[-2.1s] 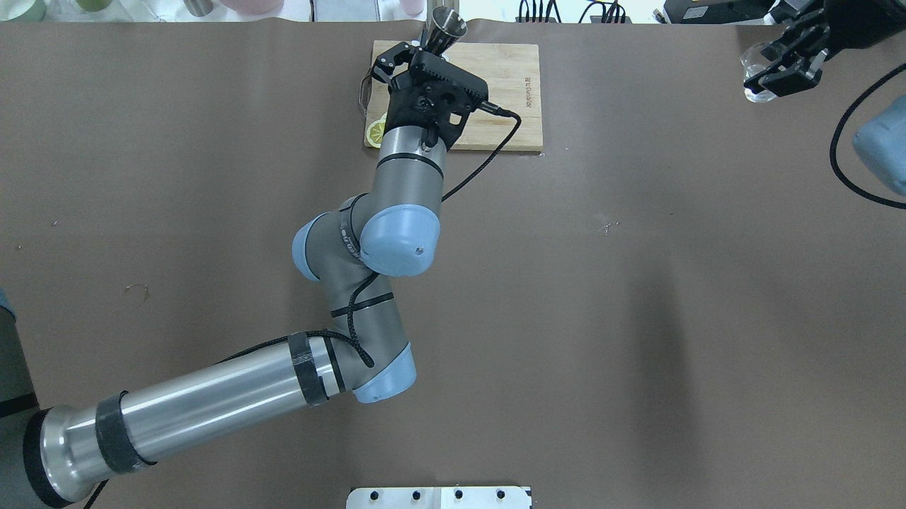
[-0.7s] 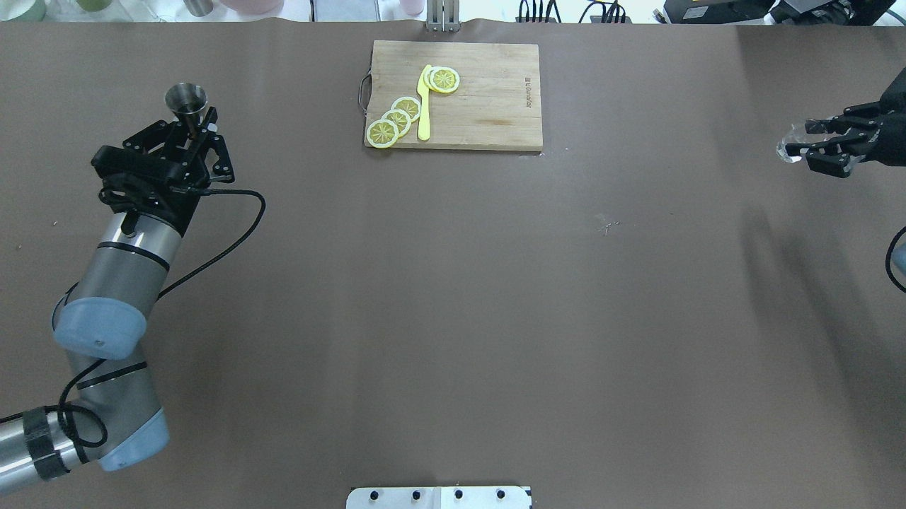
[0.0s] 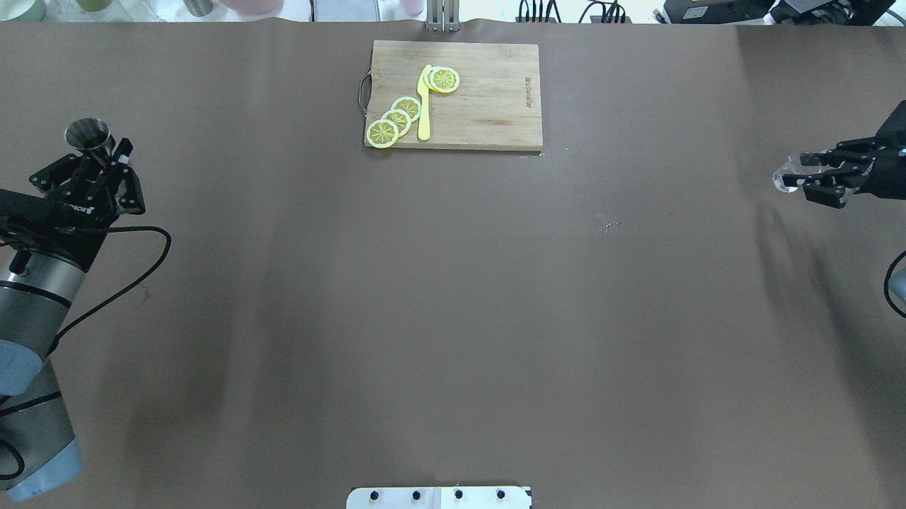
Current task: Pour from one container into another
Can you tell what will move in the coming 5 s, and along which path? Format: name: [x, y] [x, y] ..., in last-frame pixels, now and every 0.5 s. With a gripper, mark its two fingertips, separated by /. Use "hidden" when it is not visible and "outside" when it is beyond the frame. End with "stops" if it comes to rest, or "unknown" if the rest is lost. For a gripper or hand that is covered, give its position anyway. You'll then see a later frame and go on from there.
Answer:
steel jigger: [100, 151] [63, 167] [35, 194] [14, 216] hidden hidden hidden [1, 298] [7, 277] [24, 260] [38, 261]
small clear glass: [793, 174] [779, 188] [770, 195] [763, 200] [761, 200] [759, 201] [757, 201] stops
robot's left gripper: [115, 137]/[129, 140] [81, 152]/[95, 155] [59, 168]/[74, 172] [19, 207]/[34, 210] outside outside outside outside [9, 246]/[24, 248] [34, 232]/[49, 235] [49, 242]/[62, 244]
robot's right gripper: [784, 177]/[800, 158] [770, 191]/[786, 172] [761, 198]/[776, 180] [755, 201]/[770, 182] [755, 202]/[769, 184] [752, 202]/[767, 183] [751, 203]/[766, 183] [752, 211]/[777, 178] [767, 213]/[789, 182] [822, 205]/[844, 177] [890, 194]/outside

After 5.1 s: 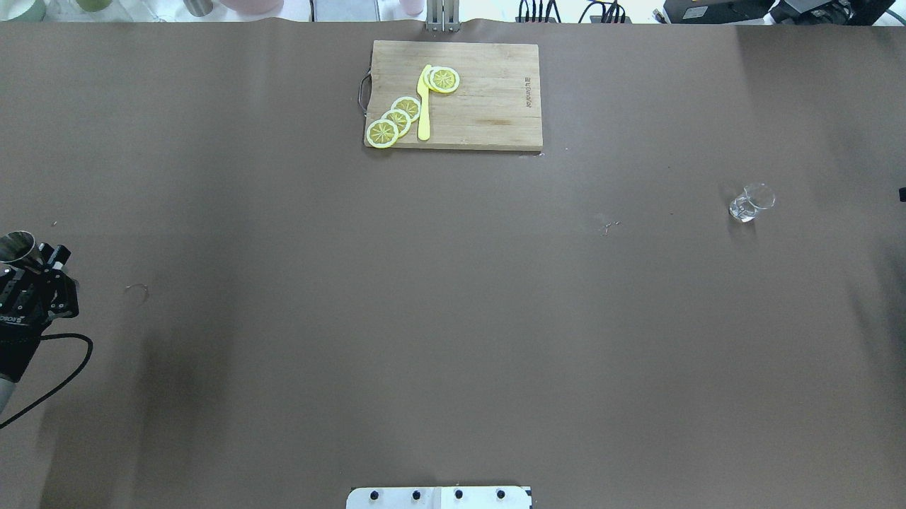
steel jigger: [41, 264] [37, 275] [35, 283] [33, 287] [31, 292] [36, 298] [42, 303] stops
robot's left gripper: [52, 245]/[65, 247] [45, 259]/[57, 260] [41, 265]/[53, 266] [40, 268]/[52, 269] [37, 271]/[50, 272] [31, 274]/[53, 276] [26, 275]/[56, 277] [17, 277]/[63, 281] [9, 279]/[66, 284] outside/[37, 276] outside/[14, 262]
robot's right gripper: [902, 193]/outside outside [901, 197]/outside [901, 207]/outside outside outside outside outside outside outside outside

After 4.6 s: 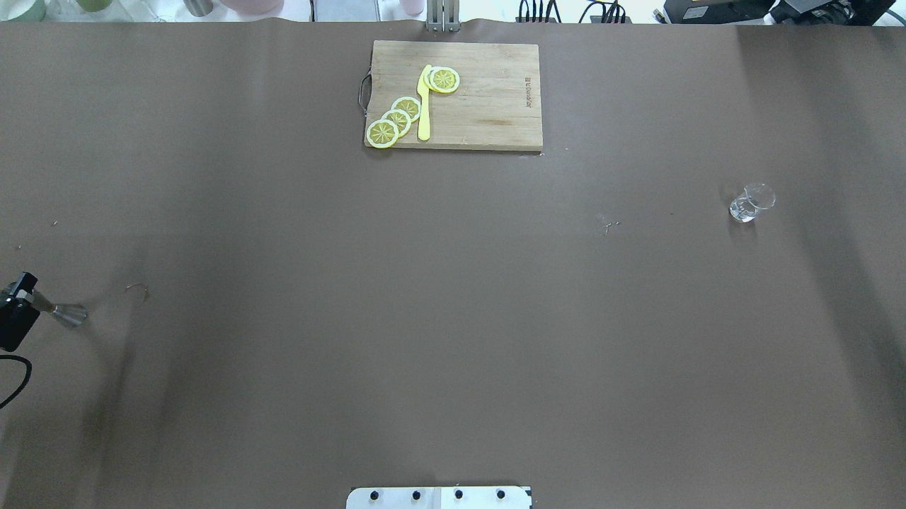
robot's left gripper: outside/[32, 274] outside/[17, 261] outside/[63, 245] [74, 196]/[143, 216] [130, 150]/[198, 175] [167, 98]/[233, 126] [194, 69]/[256, 101] [187, 101]/[242, 130] [159, 140]/[213, 163] [116, 133]/[172, 150] [0, 84]/[57, 100]

